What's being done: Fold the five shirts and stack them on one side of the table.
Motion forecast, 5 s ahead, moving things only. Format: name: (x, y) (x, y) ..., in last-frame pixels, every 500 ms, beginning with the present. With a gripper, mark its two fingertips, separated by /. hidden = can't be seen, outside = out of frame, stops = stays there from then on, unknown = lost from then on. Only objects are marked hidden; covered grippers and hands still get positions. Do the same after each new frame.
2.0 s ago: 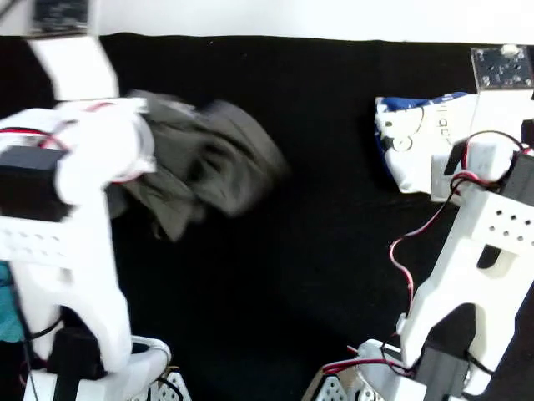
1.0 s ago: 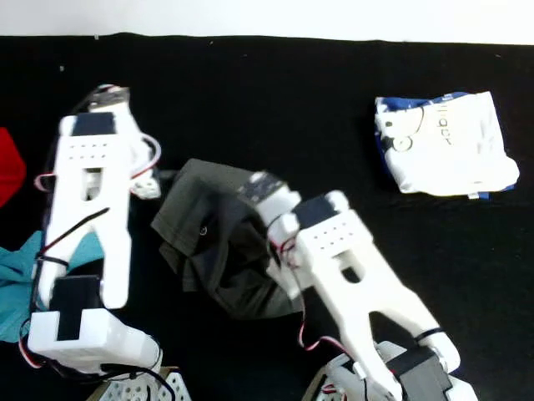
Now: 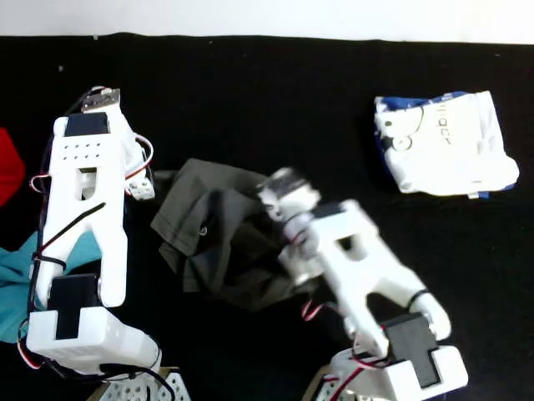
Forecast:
dark olive printed T-shirt: (232, 235) (251, 220) (259, 206) (265, 191) (270, 177) (281, 186) (294, 201) (298, 212) (286, 217) (281, 220) (281, 220)
left gripper: (133, 176)/(143, 175) (168, 187)/(178, 187) (167, 172)/(177, 172) (158, 150)/(168, 150) (148, 129)/(158, 128) (181, 134)/(191, 134) (225, 147)/(235, 147) (224, 150)/(238, 149) (157, 137)/(177, 135) (104, 138)/(128, 133) (106, 140)/(129, 135)
right gripper: (288, 248)/(296, 241) (377, 173)/(387, 170) (406, 156)/(416, 154) (420, 153)/(431, 152) (434, 151)/(445, 150) (443, 167)/(454, 166) (450, 187)/(461, 187) (423, 210)/(437, 208) (347, 234)/(366, 229) (295, 248)/(316, 238) (344, 225)/(363, 220)

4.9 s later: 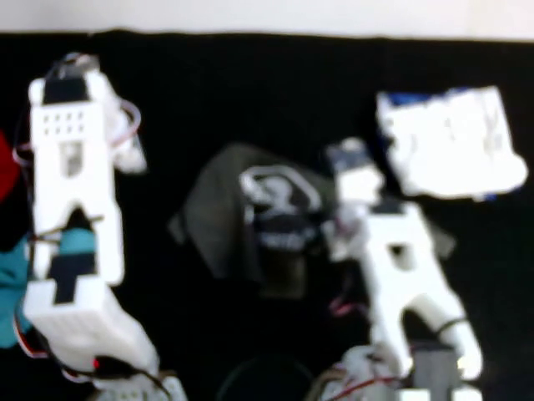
dark olive printed T-shirt: (281, 220) (281, 220) (281, 220) (281, 220) (281, 212) (263, 224) (249, 227) (248, 224) (250, 220) stops
left gripper: (103, 140)/(127, 135) (115, 140)/(139, 135) (293, 210)/(315, 220) (296, 218)/(315, 227) (261, 186)/(272, 191) (185, 178)/(194, 180) (150, 181)/(160, 180) (143, 181)/(153, 180) stops
right gripper: (339, 227)/(358, 221) (365, 218)/(385, 215) (444, 223)/(463, 228) (452, 232)/(469, 237) (445, 235)/(457, 238) (386, 235)/(400, 233) (331, 257)/(348, 249) (325, 230)/(336, 225) (344, 190)/(358, 187) (314, 212)/(334, 202) (289, 270)/(303, 260)

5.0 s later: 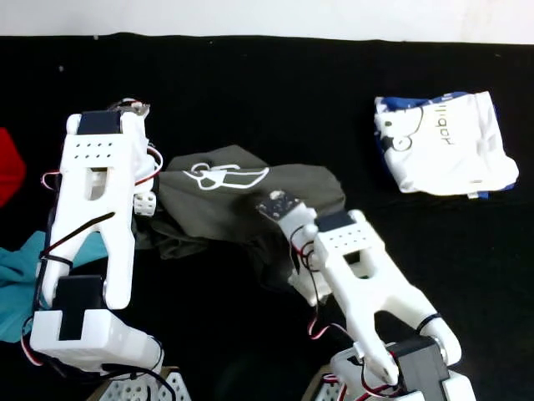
dark olive printed T-shirt: (250, 219) (255, 223) (259, 228) (263, 227) (264, 220) (265, 220) (267, 225) (266, 228) (265, 212) (267, 192) (266, 191)
left gripper: (143, 181)/(153, 180) (164, 199)/(180, 201) (185, 216)/(207, 222) (200, 225)/(222, 232) (199, 223)/(212, 227) (186, 218)/(197, 221) (181, 211)/(194, 215) (178, 196)/(194, 200) (170, 161)/(185, 164) (178, 141)/(197, 146) (199, 153)/(222, 163)
right gripper: (289, 270)/(303, 260) (332, 250)/(344, 242) (375, 230)/(385, 224) (413, 210)/(422, 207) (431, 199)/(440, 195) (431, 199)/(440, 195) (430, 199)/(439, 195) (424, 196)/(433, 192) (421, 176)/(431, 174) (428, 153)/(438, 152) (430, 150)/(440, 149)

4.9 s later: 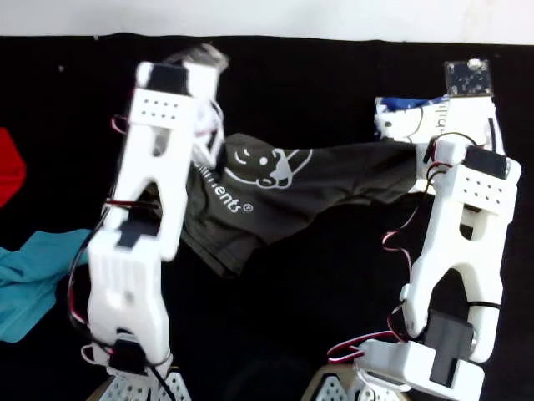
dark olive printed T-shirt: (266, 191) (266, 190) (266, 190) (266, 192) (267, 181) (285, 167) (302, 154) (290, 184) (279, 216) (265, 157) (256, 163)
left gripper: (194, 137)/(218, 147) (216, 217)/(240, 227) (239, 225)/(261, 235) (236, 223)/(246, 227) (199, 181)/(209, 185) (125, 166)/(135, 165) (50, 150)/(60, 145) (47, 156)/(57, 151) (39, 165)/(50, 160) (80, 95)/(90, 93) (107, 100)/(117, 99)
right gripper: (430, 150)/(440, 150) (431, 147)/(441, 146) (431, 147)/(441, 146) (430, 152)/(440, 151) (433, 149)/(443, 148) (475, 91)/(486, 90) (516, 33)/(530, 33) (521, 45)/(532, 45) (523, 55)/(532, 54) (434, 13)/(446, 11) (389, 53)/(400, 51)

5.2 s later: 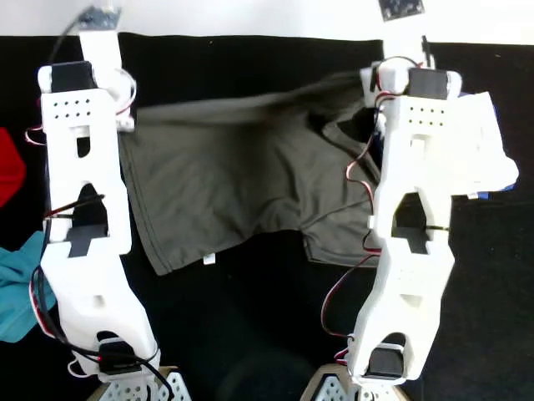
dark olive printed T-shirt: (255, 176) (252, 170) (232, 139) (231, 168) (270, 169) (272, 179) (242, 188) (235, 184) (239, 203) (247, 220) (255, 229)
left gripper: (117, 114)/(127, 112) (105, 117)/(115, 114) (10, 86)/(21, 83) (3, 121)/(6, 117) (0, 143)/(0, 139) (0, 149)/(2, 144) (35, 134)/(43, 130) (80, 114)/(90, 111) (88, 137)/(98, 135) (100, 191)/(110, 190) (114, 246)/(123, 247)
right gripper: (380, 80)/(390, 78) (385, 73)/(395, 70) (435, 28)/(449, 29) (466, 31)/(484, 29) (503, 76)/(519, 73) (495, 63)/(513, 61) (418, 30)/(434, 29) (349, 54)/(360, 52) (346, 94)/(356, 90) (349, 146)/(359, 142) (354, 204)/(364, 200)

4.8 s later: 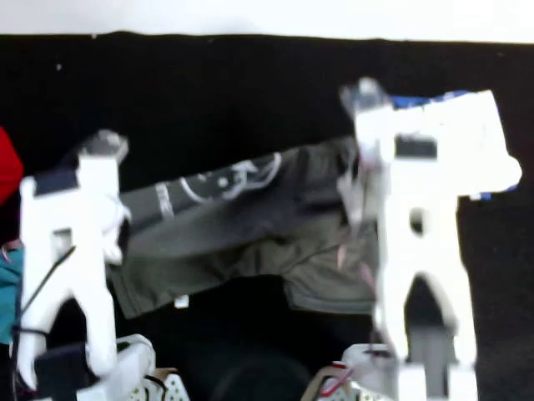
left gripper: (111, 238)/(120, 239) (117, 255)/(126, 256) (103, 237)/(125, 241) (128, 192)/(144, 196) (132, 181)/(143, 182) (121, 166)/(130, 166) (118, 184)/(128, 184) (123, 208)/(132, 208) (127, 226)/(136, 226) stops
right gripper: (351, 185)/(361, 182) (363, 231)/(373, 227) (355, 227)/(375, 220) (328, 176)/(346, 170) (340, 160)/(352, 157) (351, 146)/(362, 143) (322, 207)/(337, 200) (292, 254)/(308, 242) (272, 276)/(289, 261) (281, 294)/(296, 279) (283, 294)/(292, 284)

